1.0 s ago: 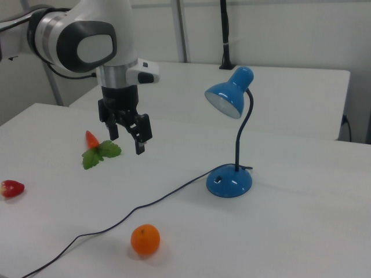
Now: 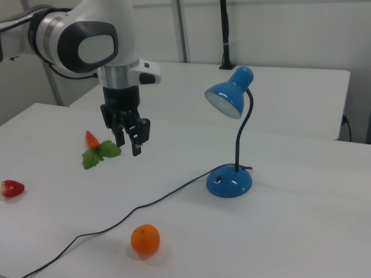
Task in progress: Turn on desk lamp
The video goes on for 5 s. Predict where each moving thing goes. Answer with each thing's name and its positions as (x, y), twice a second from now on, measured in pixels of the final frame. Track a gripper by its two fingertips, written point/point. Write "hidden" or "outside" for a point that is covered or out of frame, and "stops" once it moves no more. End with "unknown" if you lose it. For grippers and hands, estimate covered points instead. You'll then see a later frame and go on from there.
black two-finger gripper: (121, 145)/(137, 155) (136, 146)/(144, 150) (153, 147)/(156, 148) (175, 149)/(178, 150) (193, 156)/(195, 157) (207, 167)/(209, 169) (215, 169)/(217, 171) (218, 169)/(220, 171) (217, 172)/(219, 174) stops

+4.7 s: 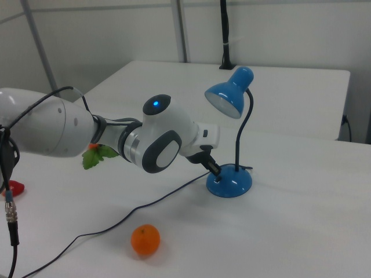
black two-finger gripper: (217, 173)/(219, 175) (218, 174)/(220, 176) (219, 176)/(221, 177) (220, 177)/(221, 179) (220, 177)/(221, 179) (220, 178)/(221, 179) (219, 177)/(221, 179) (219, 176)/(221, 178) (205, 175)/(207, 177) (185, 174)/(187, 175) (153, 165)/(155, 167)

